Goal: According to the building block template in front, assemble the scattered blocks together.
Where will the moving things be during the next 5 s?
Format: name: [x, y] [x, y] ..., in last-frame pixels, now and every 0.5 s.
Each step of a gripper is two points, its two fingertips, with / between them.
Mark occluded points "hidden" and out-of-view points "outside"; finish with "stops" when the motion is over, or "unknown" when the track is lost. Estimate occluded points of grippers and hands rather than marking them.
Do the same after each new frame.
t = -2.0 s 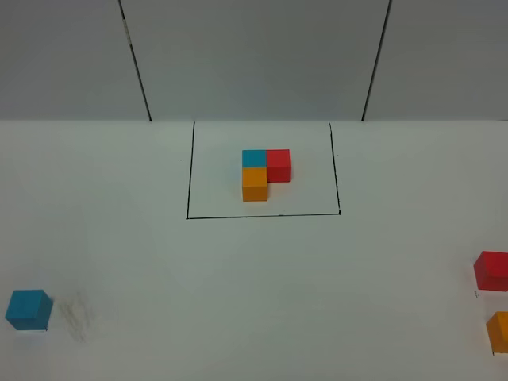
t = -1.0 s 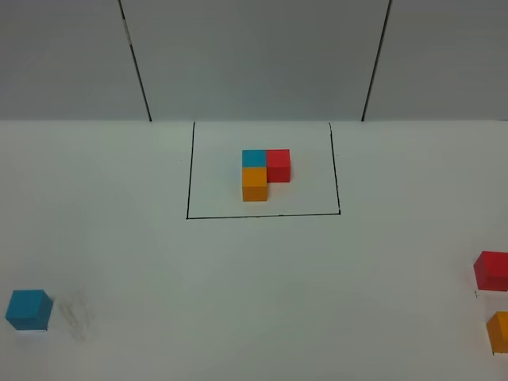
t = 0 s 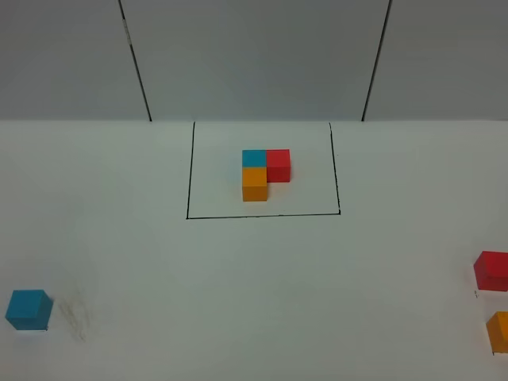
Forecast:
blue cube: [29, 310] [29, 310] [29, 310] [29, 310] [29, 310] [29, 310] [79, 283] [148, 247] [211, 223] [254, 254] [265, 258]
left gripper: outside outside outside [16, 315]/[0, 315] [35, 316]/[0, 318] [49, 318]/[6, 321] [91, 296]/[64, 284] [149, 266]/[140, 238] [213, 242]/[205, 214] [255, 271]/[251, 242] [267, 273]/[263, 245]

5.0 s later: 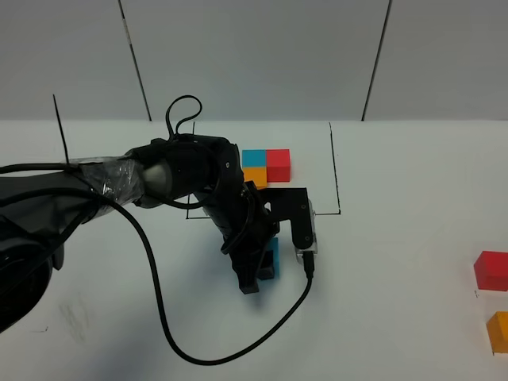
left gripper: [267, 273]/[264, 244] [265, 277]/[262, 248] [264, 281]/[262, 252] [267, 284]/[263, 235] [254, 157]/[237, 119] outside outside outside outside outside outside

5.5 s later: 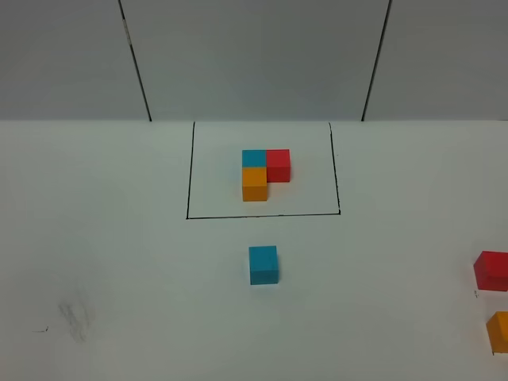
right gripper: outside outside outside outside outside outside [488, 230]/[506, 230] [481, 257]/[506, 257] [476, 263]/[506, 263] [448, 269]/[493, 266] [392, 261]/[417, 248]

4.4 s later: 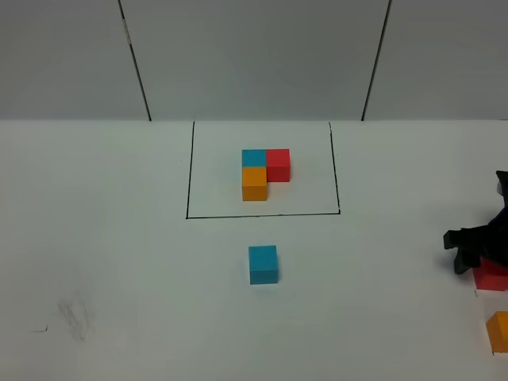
right gripper: [459, 271]/[506, 270] [403, 263]/[432, 251] [348, 255]/[356, 233] [316, 252]/[307, 225] [304, 250]/[302, 223] [295, 258]/[296, 231] [290, 260]/[292, 233] [290, 269]/[291, 242] [289, 272]/[289, 244] [289, 274]/[288, 246] [289, 283]/[288, 254]

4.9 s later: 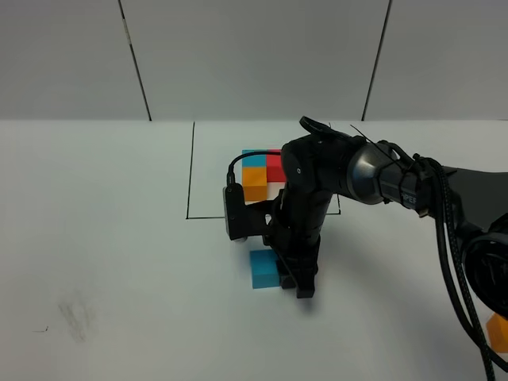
right gripper: [290, 283]/[289, 254] [287, 283]/[286, 253] [286, 281]/[284, 252] [298, 277]/[303, 238] [348, 271]/[380, 237] [425, 293]/[476, 278] [472, 316]/[506, 310] [487, 319]/[506, 316] [485, 329]/[506, 325] [480, 340]/[506, 337] [490, 339]/[506, 337]

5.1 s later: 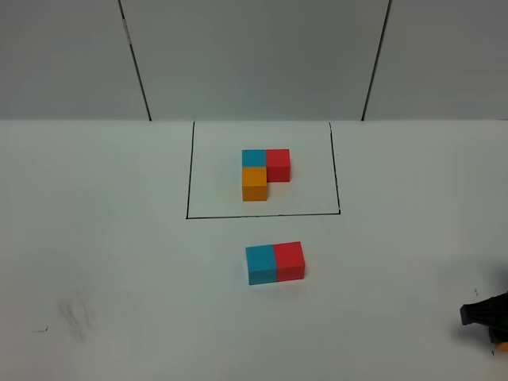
orange cube: [506, 331] [451, 291] [352, 317] hidden [242, 296] [257, 290] [262, 288] [266, 287] stops
right gripper: [494, 338]/[506, 337] [429, 295]/[469, 297] [330, 320]/[371, 324] [249, 325]/[288, 327] [219, 306]/[263, 299] [238, 298]/[276, 293] [244, 296]/[281, 292] [249, 294]/[284, 291] stops

